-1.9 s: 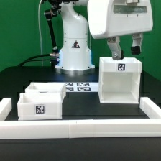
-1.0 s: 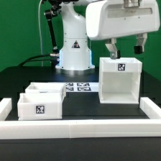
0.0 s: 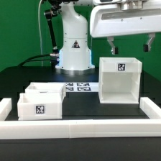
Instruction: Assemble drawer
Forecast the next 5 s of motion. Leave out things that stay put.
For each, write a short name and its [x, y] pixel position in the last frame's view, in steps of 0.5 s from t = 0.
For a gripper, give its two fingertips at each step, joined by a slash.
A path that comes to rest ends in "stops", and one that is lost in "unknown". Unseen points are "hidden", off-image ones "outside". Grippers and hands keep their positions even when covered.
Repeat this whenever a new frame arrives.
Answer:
large white drawer housing: [120, 80] [120, 80] [120, 80] [120, 80] [120, 80] [116, 81] [107, 83] [109, 87] [111, 90] [114, 93] [117, 95]
gripper: [119, 53]/[144, 51] [122, 54]/[146, 52] [124, 57]/[147, 55] [127, 64]/[148, 62] [130, 66]/[141, 65] [132, 66]/[133, 66] [124, 68]/[125, 68] [128, 72]/[129, 71] [128, 72]/[129, 72] [134, 75]/[135, 75] [137, 76]/[138, 76]

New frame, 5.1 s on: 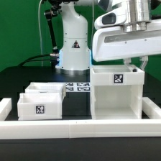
large white drawer housing: [117, 95] [116, 94] [117, 93] [120, 93] [125, 93] [131, 94] [136, 96] stops
gripper: [137, 76]/[139, 75] [137, 75]/[139, 74] [138, 72]/[139, 72] [136, 74]/[138, 73] [138, 72]/[139, 72] [145, 74]/[146, 74] [145, 75]/[146, 74] [140, 73]/[153, 66] [131, 57]/[149, 48] [125, 59]/[151, 51] [118, 60]/[148, 56]

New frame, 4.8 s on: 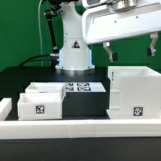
gripper: [118, 60]/[148, 55] [112, 61]/[140, 57] [78, 64]/[105, 63] [76, 66]/[102, 64] [52, 78]/[78, 76] [48, 83]/[74, 81] [46, 96]/[71, 94] [46, 106]/[70, 104] [51, 107]/[69, 105] [59, 106]/[61, 106] [60, 106]/[61, 105]

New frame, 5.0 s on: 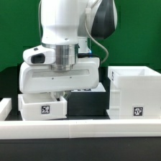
small white drawer with knob: [43, 106] [43, 105] [52, 106] [62, 107] [78, 107] [84, 108] [89, 110] [95, 110] [96, 110] [96, 110] [99, 110]
gripper: [60, 106]/[61, 105] [58, 103]/[59, 103] [64, 103]/[65, 103] [64, 103]/[65, 102] [72, 103]/[72, 102] [74, 104]/[74, 104] [83, 107]/[83, 107] [86, 107]/[86, 107] [89, 108]/[89, 107] [87, 108]/[87, 107] [90, 108]/[90, 107]

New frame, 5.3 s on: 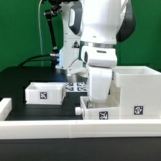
small white drawer with knob: [100, 110] [103, 109] [103, 110] [103, 111] [102, 111] [102, 111] [102, 111] [102, 111] [105, 111] [109, 111] [112, 111]
gripper: [91, 108]/[91, 107] [94, 107]/[94, 107] [93, 109]/[91, 104] [88, 95]/[86, 88] [77, 98]/[76, 89] [71, 109]/[70, 98] [72, 113]/[71, 101] [64, 114]/[65, 102] [77, 117]/[75, 105] [82, 117]/[79, 105] [94, 116]/[91, 104]

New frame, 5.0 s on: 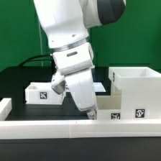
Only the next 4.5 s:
small white drawer with knob: [112, 111] [119, 111] [127, 111] [133, 111] stops
gripper: [94, 116]/[91, 104] [94, 117]/[91, 105] [96, 117]/[92, 105] [110, 115]/[104, 103] [97, 116]/[92, 104] [67, 105]/[68, 96] [55, 91]/[59, 84] [52, 93]/[63, 85] [44, 88]/[63, 82] [43, 86]/[65, 81]

